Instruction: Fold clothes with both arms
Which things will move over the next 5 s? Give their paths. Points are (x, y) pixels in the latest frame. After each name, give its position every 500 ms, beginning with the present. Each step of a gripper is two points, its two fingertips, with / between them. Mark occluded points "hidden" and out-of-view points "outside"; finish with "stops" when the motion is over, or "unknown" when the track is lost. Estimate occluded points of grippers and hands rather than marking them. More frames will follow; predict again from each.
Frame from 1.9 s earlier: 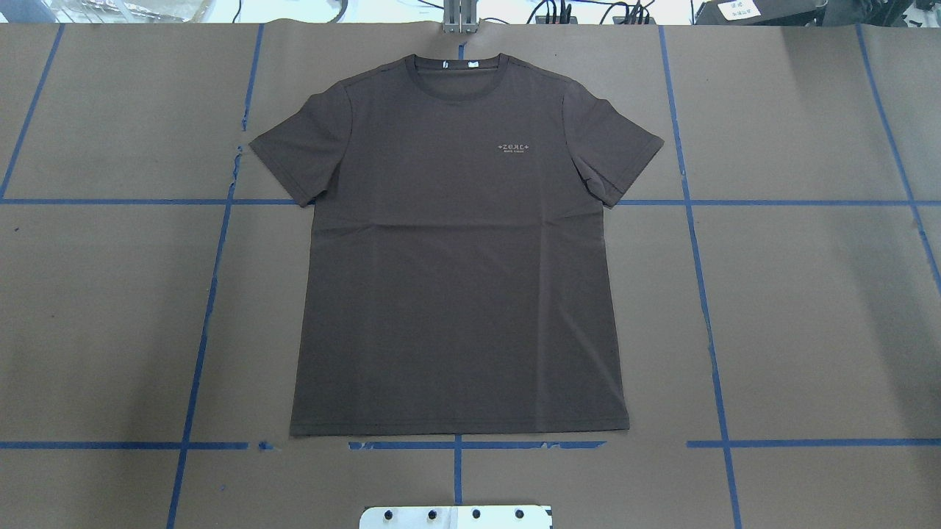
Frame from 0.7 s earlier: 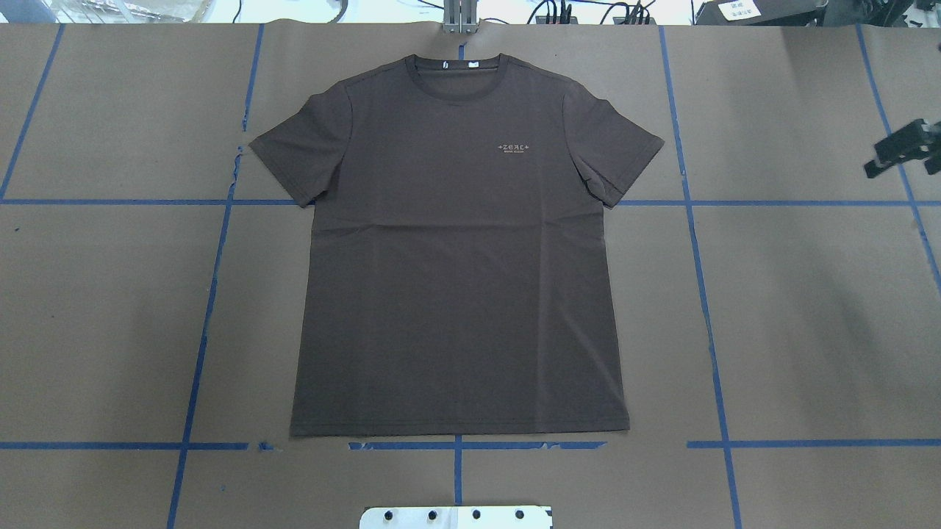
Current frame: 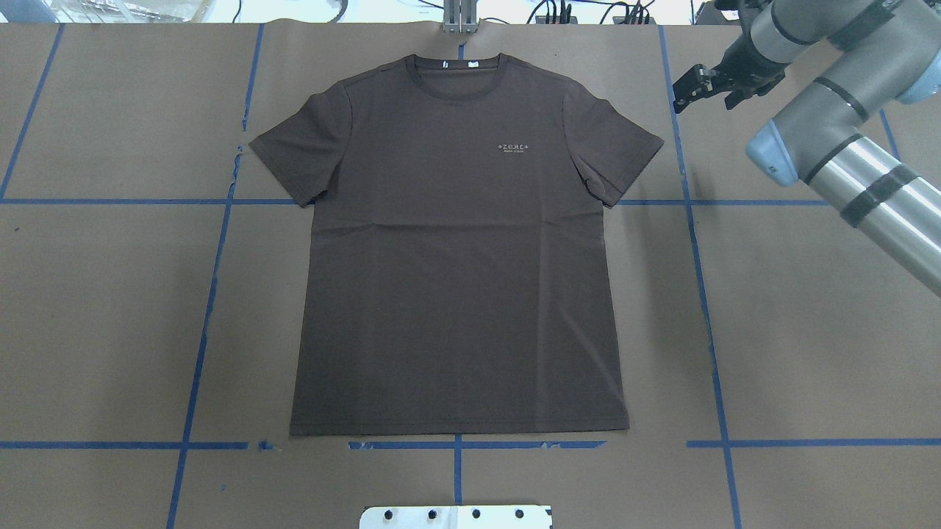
robot's right gripper: (675, 109)/(722, 106) (638, 121)/(683, 116) (631, 141)/(673, 136) (637, 143)/(662, 140) (647, 139)/(647, 139) (641, 139)/(658, 137) (633, 140)/(678, 136) (634, 142)/(676, 138) (644, 142)/(660, 141) (647, 139)/(649, 139) (601, 111)/(603, 111)

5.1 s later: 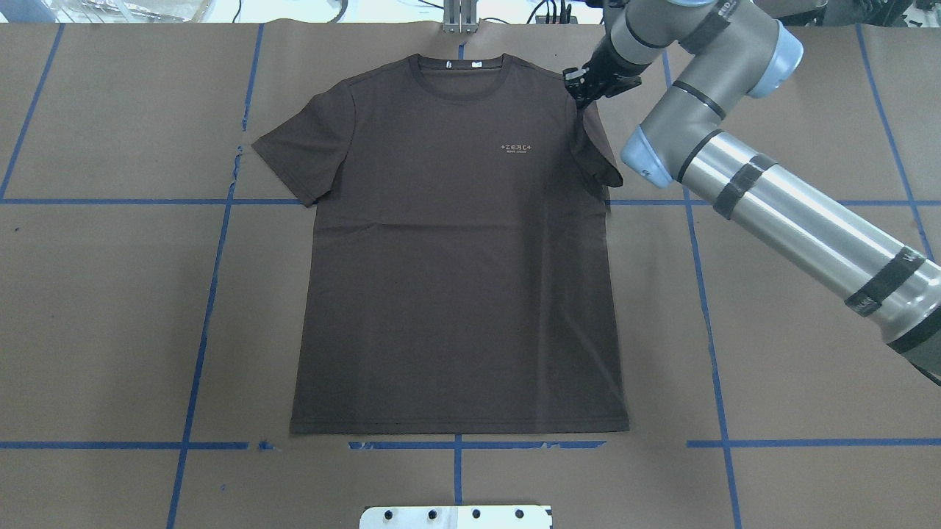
robot's left gripper: outside outside outside (46, 87)/(101, 94) (179, 96)/(231, 94) (225, 113)/(272, 112) (239, 129)/(283, 128) (242, 134)/(285, 132) (245, 136)/(283, 134) (251, 136)/(279, 135) (256, 135)/(276, 135)
robot's right gripper: (577, 105)/(579, 105) (517, 113)/(519, 113) (494, 112)/(527, 110) (498, 103)/(553, 110) (591, 124)/(654, 127) (610, 133)/(674, 136) (605, 136)/(670, 140) stops

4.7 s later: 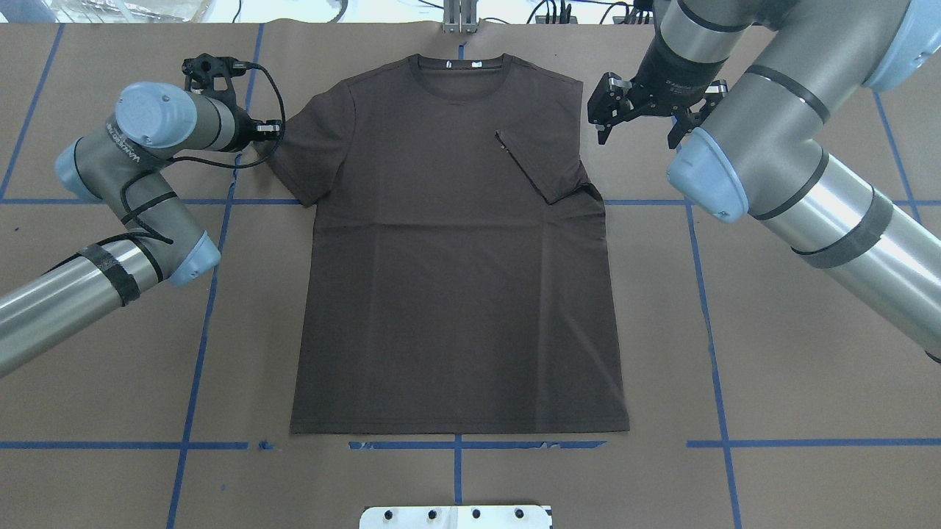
robot's left gripper: (254, 135)/(278, 134) (256, 136)/(274, 135) (255, 137)/(274, 137) (255, 137)/(276, 136) (242, 139)/(277, 138) (242, 140)/(277, 139) (245, 140)/(277, 140) (248, 142)/(276, 141) (252, 143)/(275, 142) (261, 142)/(269, 142) (274, 138)/(276, 138)

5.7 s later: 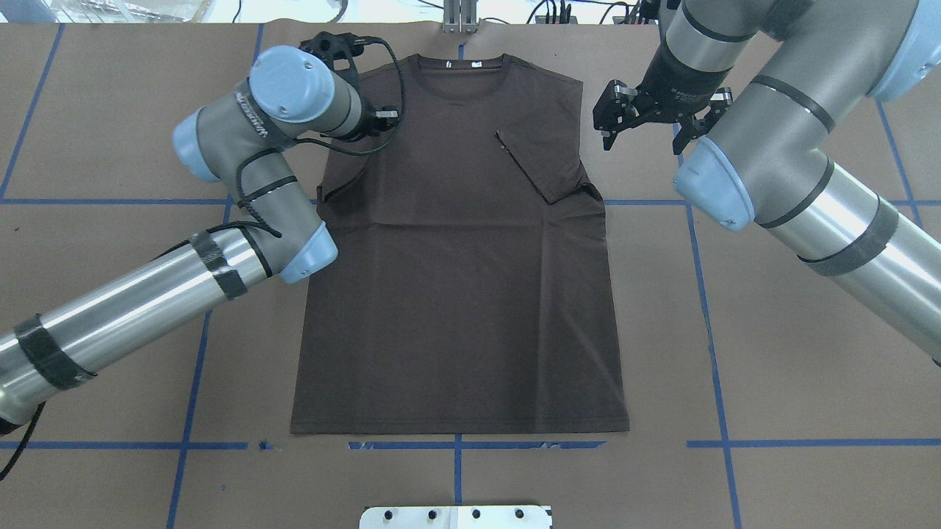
robot's left gripper: (375, 131)/(377, 131) (413, 143)/(414, 143) (422, 139)/(424, 138) (396, 149)/(435, 144) (330, 191)/(384, 189) (271, 262)/(328, 267) (266, 279)/(322, 285) (270, 280)/(326, 286) (275, 279)/(331, 285) stops
robot's right gripper: (608, 147)/(671, 150) (619, 153)/(680, 156) (618, 153)/(678, 156) (606, 165)/(667, 172) (569, 275)/(633, 282) (552, 389)/(615, 396) (566, 428)/(626, 435) (579, 406)/(638, 415) (586, 395)/(643, 406) (583, 401)/(640, 411) (593, 408)/(628, 414)

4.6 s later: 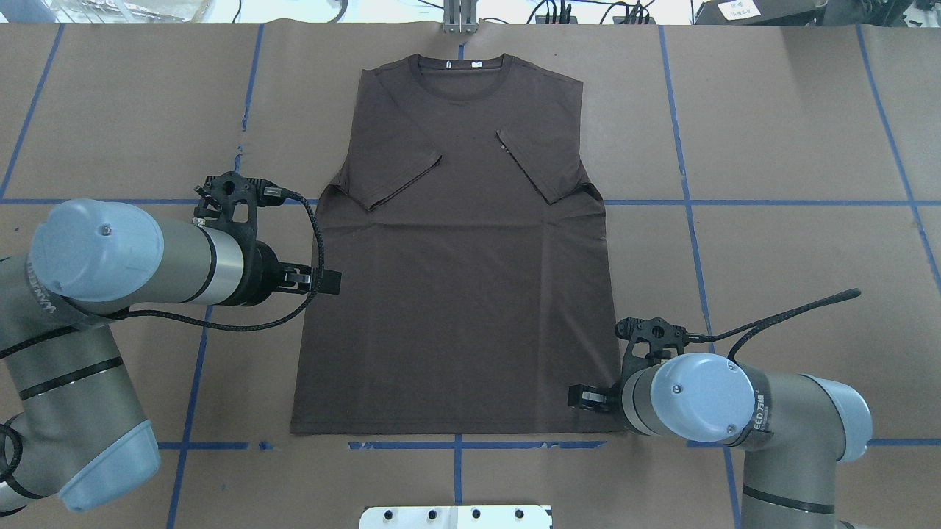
robot's left gripper: (279, 277)/(336, 284) (281, 277)/(338, 283) (283, 276)/(339, 283) (284, 276)/(340, 283) (286, 275)/(342, 282) (286, 275)/(343, 282) (287, 275)/(343, 282) (289, 274)/(345, 281) (290, 283)/(347, 287) (315, 383)/(372, 368) (301, 427)/(357, 407)
robot's right gripper: (583, 402)/(639, 412) (597, 409)/(624, 414) (601, 410)/(622, 414) (590, 407)/(647, 417) (591, 407)/(648, 418) (590, 408)/(647, 419) (598, 412)/(637, 420) (612, 418)/(617, 419) (607, 415)/(610, 416) (590, 395)/(593, 395) (585, 385)/(587, 386)

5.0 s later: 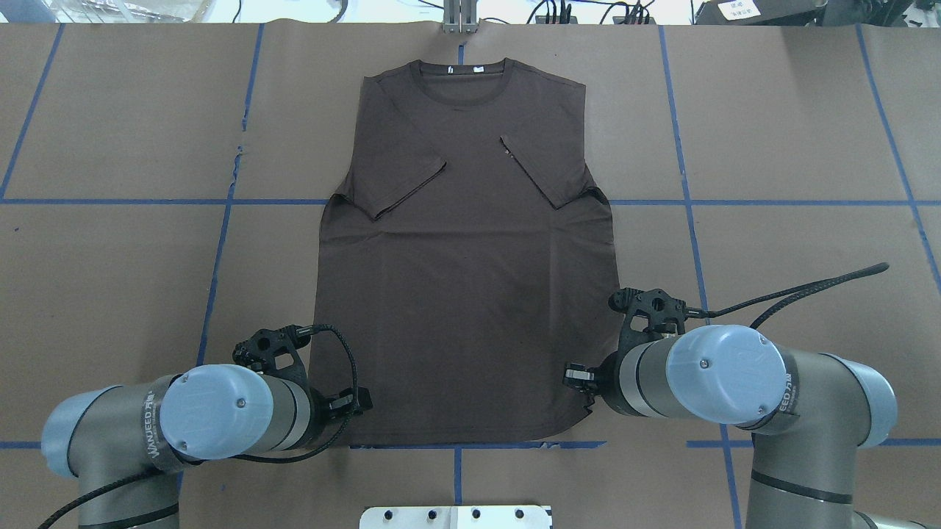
dark gray T-shirt: (465, 260) (463, 259) (463, 259) (463, 259) (460, 260) (458, 263) (457, 278) (457, 335) (456, 349) (456, 306) (456, 273)
robot's left gripper: (302, 427)/(358, 407) (286, 434)/(343, 414) (280, 440)/(336, 421) (284, 443)/(333, 426) (304, 440)/(322, 434) (319, 437)/(322, 436) (314, 442)/(317, 441) (301, 502)/(303, 501) (295, 502)/(298, 502) (285, 364)/(287, 363) (272, 251)/(274, 250)
robot's right gripper: (585, 385)/(588, 386) (576, 382)/(578, 382) (577, 378)/(580, 379) (580, 375)/(582, 375) (581, 375)/(583, 375) (582, 374)/(584, 375) (581, 395)/(584, 395) (599, 478)/(602, 478) (608, 448)/(611, 448) (610, 313)/(612, 313) (611, 214)/(614, 214)

